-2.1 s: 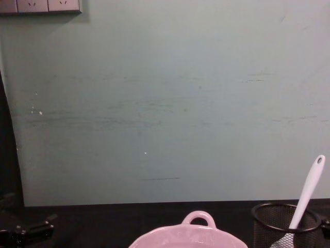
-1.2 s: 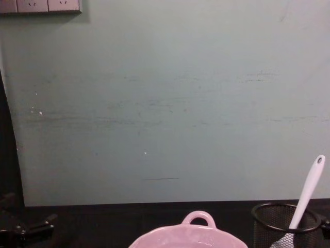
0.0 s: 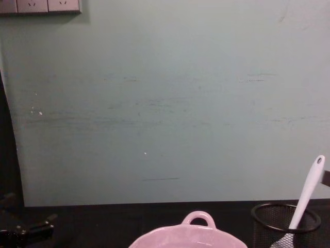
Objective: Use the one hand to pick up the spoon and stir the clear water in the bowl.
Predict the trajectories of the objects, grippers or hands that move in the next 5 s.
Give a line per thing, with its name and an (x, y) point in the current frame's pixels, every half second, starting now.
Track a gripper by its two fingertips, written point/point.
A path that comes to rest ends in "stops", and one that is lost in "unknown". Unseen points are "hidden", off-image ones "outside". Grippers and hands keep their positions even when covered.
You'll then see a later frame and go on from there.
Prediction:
white silicone spatula: (299, 213) (299, 213) (299, 213) (298, 210) (294, 186) (288, 154) (286, 140) (266, 142) (217, 146) (186, 186) (168, 213)
robot's right gripper: (327, 178)/outside (305, 163)/outside (305, 159)/(322, 172) (313, 162)/(319, 166) (309, 130)/(312, 131) (288, 81)/(291, 81) (284, 72)/(287, 72) (284, 72)/(288, 73) (216, 71)/(221, 71) (179, 128)/(183, 127) (154, 150)/(158, 149)

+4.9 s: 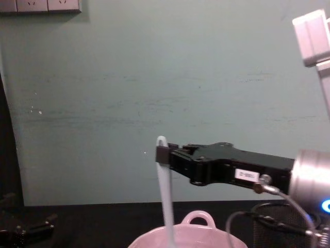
white silicone spatula: (169, 216) (168, 203) (200, 201) (187, 214) (157, 217) (183, 210) (210, 203) (175, 223) (187, 214) (198, 204) (194, 207)
robot's right gripper: (160, 153)/(164, 151) (170, 141)/(174, 141) (203, 142)/(207, 141) (177, 155)/(181, 153) (139, 152)/(144, 150) (177, 144)/(181, 142) (203, 143)/(207, 141) (162, 160)/(166, 157) (132, 155)/(137, 153) (177, 146)/(181, 144) (195, 145)/(199, 143)

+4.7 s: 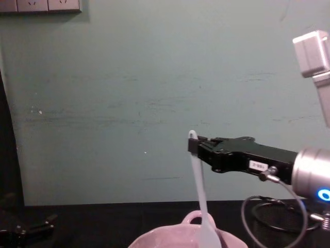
white silicone spatula: (203, 200) (188, 212) (177, 209) (166, 202) (193, 201) (190, 201) (167, 203) (162, 205) (185, 208) (181, 208) (161, 208)
robot's right gripper: (192, 143)/(196, 142) (182, 149)/(186, 147) (142, 147)/(147, 145) (156, 141)/(161, 139) (198, 138)/(202, 137) (169, 151)/(173, 149) (134, 150)/(139, 148) (152, 143)/(156, 141) (182, 146)/(186, 144) (153, 158)/(157, 155) (126, 151)/(131, 149)

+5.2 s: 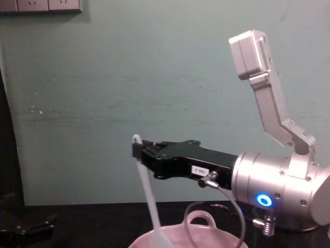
white silicone spatula: (153, 208) (183, 204) (188, 209) (156, 218) (146, 210) (175, 206) (204, 189) (227, 150) (251, 127) (277, 165) (294, 196)
robot's right gripper: (138, 148)/(142, 146) (184, 140)/(188, 138) (181, 147)/(185, 145) (130, 158)/(135, 155) (124, 151)/(128, 149) (174, 142)/(178, 140) (161, 152)/(165, 149) (154, 119)/(159, 117) (265, 50)/(270, 49) (294, 95)/(299, 95) (301, 143)/(305, 145)

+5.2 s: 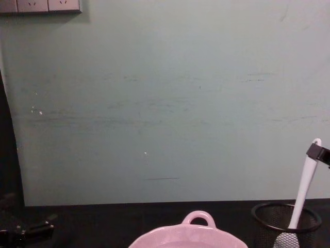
robot's right gripper: (313, 149)/(316, 151) (311, 151)/(315, 153) (314, 158)/(320, 163) (313, 166)/outside outside outside (326, 222)/outside stops

